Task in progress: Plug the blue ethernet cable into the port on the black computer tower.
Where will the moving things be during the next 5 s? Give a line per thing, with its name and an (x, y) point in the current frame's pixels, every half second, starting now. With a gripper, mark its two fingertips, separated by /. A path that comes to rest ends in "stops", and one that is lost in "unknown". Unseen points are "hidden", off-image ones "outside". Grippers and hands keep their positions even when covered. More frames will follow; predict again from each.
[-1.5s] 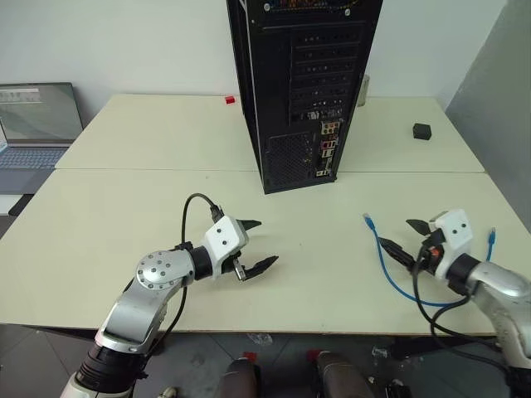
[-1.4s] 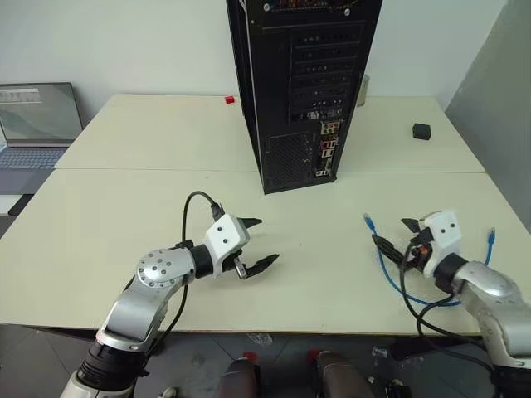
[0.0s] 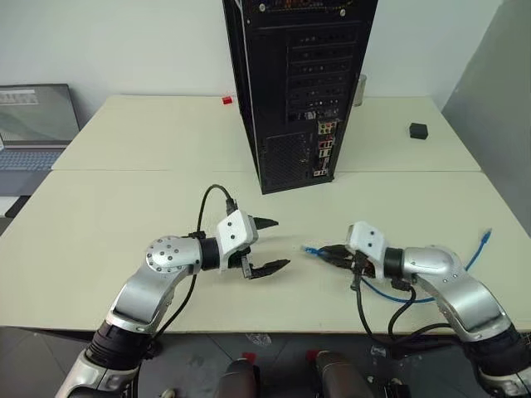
blue ethernet cable: (402, 274) (389, 275) (387, 275) (386, 275) (386, 272) (386, 267) (386, 265) (385, 263) (385, 264) (386, 262) (392, 255)
left gripper: (279, 223)/(290, 260) (289, 245)/(292, 274) (291, 256)/(291, 270) (292, 262)/(291, 269) (292, 258)/(291, 265) (300, 244)/(298, 250) (296, 240)/(294, 247) (294, 237)/(293, 244) (295, 237)/(294, 243) (292, 232)/(293, 243) (278, 208)/(289, 235)
right gripper: (319, 249)/(317, 254) (301, 258)/(301, 265) (299, 263)/(299, 269) (299, 261)/(300, 271) (306, 251)/(306, 278) (319, 230)/(314, 259) (302, 229)/(295, 255) (300, 232)/(291, 251) (298, 236)/(296, 242) (301, 232)/(300, 239) (318, 212)/(317, 217)

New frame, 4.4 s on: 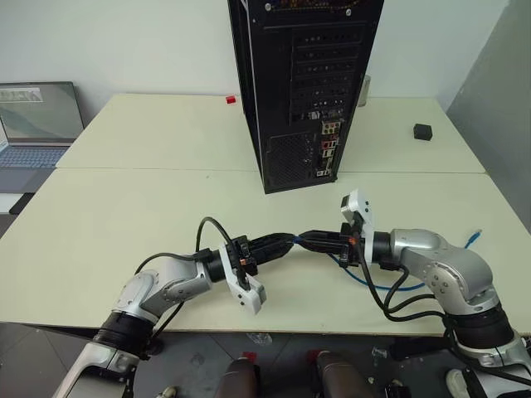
blue ethernet cable: (385, 263) (390, 260) (401, 232) (402, 221) (399, 222) (399, 222) (398, 221) (397, 221) (396, 221) (395, 219) (390, 217)
left gripper: (295, 235)/(295, 242) (280, 216)/(286, 245) (269, 180)/(299, 197) (267, 172)/(306, 185) (272, 167)/(311, 183) (269, 166)/(308, 182) stops
right gripper: (299, 235)/(297, 241) (312, 223)/(311, 228) (342, 166)/(339, 171) (340, 149)/(337, 153) (335, 153)/(333, 156) (335, 153)/(333, 156) (334, 149)/(331, 152) (334, 152)/(331, 155) (332, 150)/(329, 154) (331, 148)/(328, 152) (323, 146)/(320, 149)

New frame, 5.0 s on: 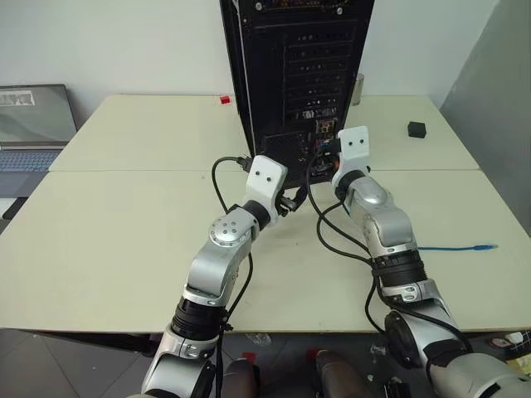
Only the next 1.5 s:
left gripper: (268, 167)/(306, 182) (268, 167)/(306, 182) (262, 167)/(300, 183) (242, 167)/(277, 189)
right gripper: (323, 146)/(320, 149) (317, 143)/(314, 147) (334, 155)/(318, 164) (359, 157)/(335, 179)

